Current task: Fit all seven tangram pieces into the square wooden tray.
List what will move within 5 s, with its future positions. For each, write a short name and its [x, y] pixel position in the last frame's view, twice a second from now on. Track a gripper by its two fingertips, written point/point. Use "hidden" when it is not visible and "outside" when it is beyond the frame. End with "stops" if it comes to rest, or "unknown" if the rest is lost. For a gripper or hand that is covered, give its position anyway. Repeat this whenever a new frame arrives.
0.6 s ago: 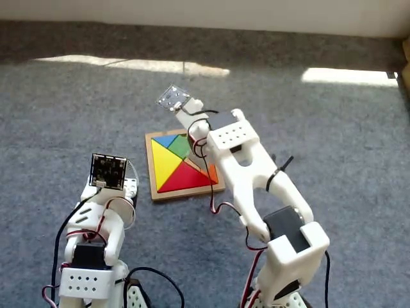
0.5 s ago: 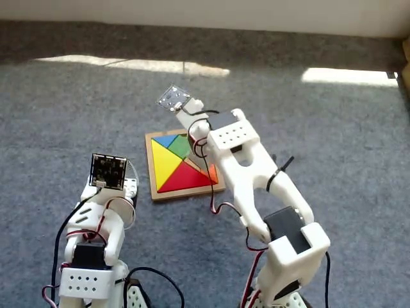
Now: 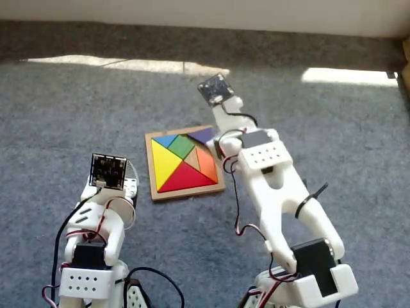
left gripper: [127, 160]/[119, 162] [127, 160]/[119, 162] [127, 160]/[119, 162] [127, 160]/[119, 162] [127, 160]/[119, 162] [127, 160]/[119, 162] [128, 161]/[120, 162] [129, 172]/[122, 173] [122, 197]/[116, 197] [111, 209]/[104, 209] [111, 209]/[104, 209]
right gripper: [219, 139]/[225, 136] [219, 141]/[226, 138] [219, 140]/[226, 137] [227, 138]/[233, 136] [242, 146]/[249, 144] [253, 158]/[259, 158] [259, 187]/[265, 186] [259, 219]/[266, 217] stops

